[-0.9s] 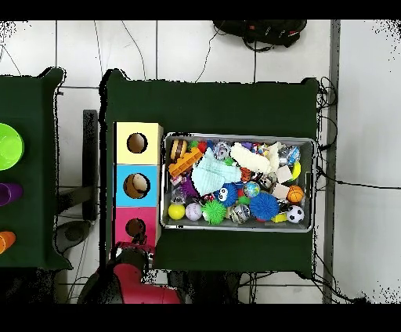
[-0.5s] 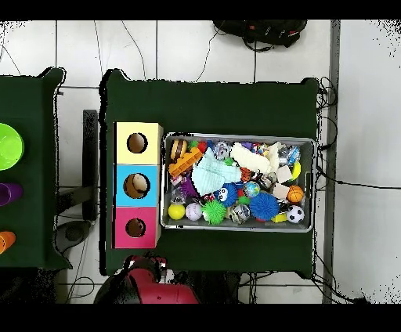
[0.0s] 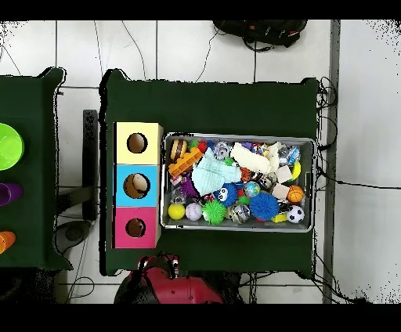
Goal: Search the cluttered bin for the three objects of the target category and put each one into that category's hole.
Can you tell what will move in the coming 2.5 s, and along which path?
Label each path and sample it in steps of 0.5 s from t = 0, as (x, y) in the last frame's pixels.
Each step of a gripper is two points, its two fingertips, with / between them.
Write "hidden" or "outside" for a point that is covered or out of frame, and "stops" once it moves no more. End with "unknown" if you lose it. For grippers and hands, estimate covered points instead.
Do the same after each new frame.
robot gripper: (145, 259)/(171, 256) (164, 242)/(189, 239) (178, 231)/(202, 228) (186, 225)/(209, 222) (184, 223)/(207, 220) (185, 217)/(209, 214)

